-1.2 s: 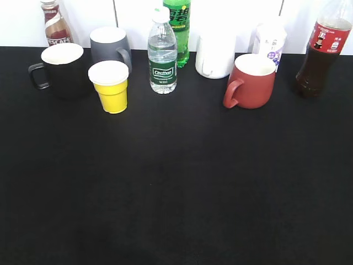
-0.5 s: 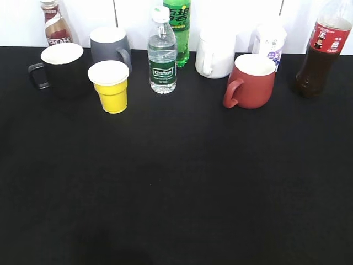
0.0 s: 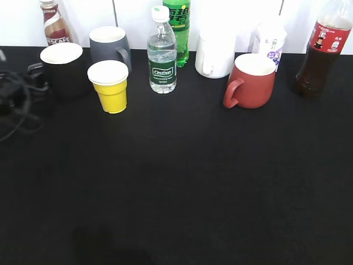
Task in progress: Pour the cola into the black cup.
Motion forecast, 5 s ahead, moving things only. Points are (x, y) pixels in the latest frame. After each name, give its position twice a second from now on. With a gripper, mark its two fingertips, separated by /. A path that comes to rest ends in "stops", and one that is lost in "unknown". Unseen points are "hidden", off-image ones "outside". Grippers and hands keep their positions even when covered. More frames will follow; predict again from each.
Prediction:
black mug with white interior: (63, 71) (44, 61) (30, 74) (24, 89) (24, 89) (24, 89) (46, 101) (70, 114) (94, 128) stops
cola bottle with red label: (325, 45) (325, 45) (325, 45) (325, 45) (326, 45) (323, 44) (342, 17) (255, 30) (167, 43) (164, 44) (163, 40)
robot's left gripper: (26, 80)/(44, 80) (41, 63)/(44, 63) outside outside outside outside (23, 78)/(26, 78) (74, 90)/(76, 92) (75, 96)/(77, 97) (77, 94)/(79, 95) (77, 92)/(80, 94)
robot's right gripper: outside outside outside outside (310, 65)/(342, 64) (303, 60)/(321, 58) (316, 19)/(336, 16) (169, 59)/(186, 43) (185, 50)/(193, 26) (191, 35)/(196, 10) (192, 23)/outside

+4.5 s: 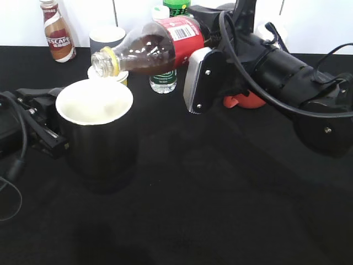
black mug with white interior: (96, 129) (95, 129) (96, 130) (90, 117) (60, 83) (54, 67) (62, 71) stops
cola bottle with red label: (164, 44) (163, 40) (162, 38) (200, 26) (297, 19) (349, 13) (346, 12) (328, 32) (317, 43) stops
robot's left gripper: (77, 94)/(80, 96) (77, 92)/(80, 94) (78, 93)/(80, 94) (71, 84)/(74, 85) outside (37, 63)/(39, 63) (22, 81)/(37, 80) outside outside/(6, 67) outside outside
robot's right gripper: (191, 35)/(196, 10) (192, 23)/outside (192, 21)/outside (185, 35)/(202, 17) (292, 2)/(315, 1) outside (330, 2)/(352, 2) (305, 54)/(321, 54) (298, 58)/(329, 57) outside outside

